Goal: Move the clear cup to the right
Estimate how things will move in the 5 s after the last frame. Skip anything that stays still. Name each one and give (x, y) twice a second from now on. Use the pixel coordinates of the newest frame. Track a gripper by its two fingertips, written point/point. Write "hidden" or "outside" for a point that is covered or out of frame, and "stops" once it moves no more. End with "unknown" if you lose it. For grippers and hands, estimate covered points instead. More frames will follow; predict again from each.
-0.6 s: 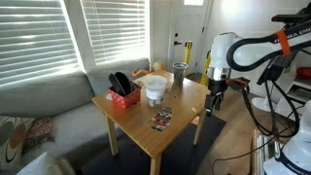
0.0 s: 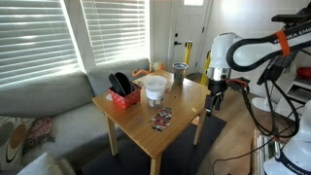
clear plastic cup with white label: (155, 90) (155, 90) (155, 90) (155, 90) (155, 90) (155, 90) (155, 90) (155, 90) (155, 88) (156, 85) (157, 81)
gripper: (217, 110)/(209, 116) (215, 108)/(207, 114) (206, 89)/(196, 91) (200, 75)/(189, 74) (199, 73)/(188, 72) (196, 71)/(185, 69) (185, 67)/(173, 62) (173, 80)/(161, 76) (167, 88)/(159, 87) (165, 87)/(165, 87) (166, 81)/(166, 81)

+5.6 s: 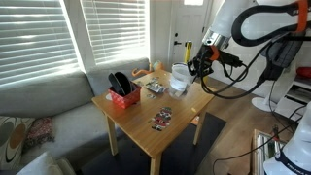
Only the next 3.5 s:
clear plastic cup with white label: (180, 81) (192, 82) (210, 78) (219, 77) (214, 77) (209, 78) (209, 76) (209, 73)
gripper: (190, 82)/(190, 82) (196, 82)/(196, 82) (228, 79)/(228, 79) (229, 73)/(229, 73) (221, 75)/(220, 75) (216, 78)/(216, 78) (219, 74)/(219, 74) (216, 75)/(216, 75)

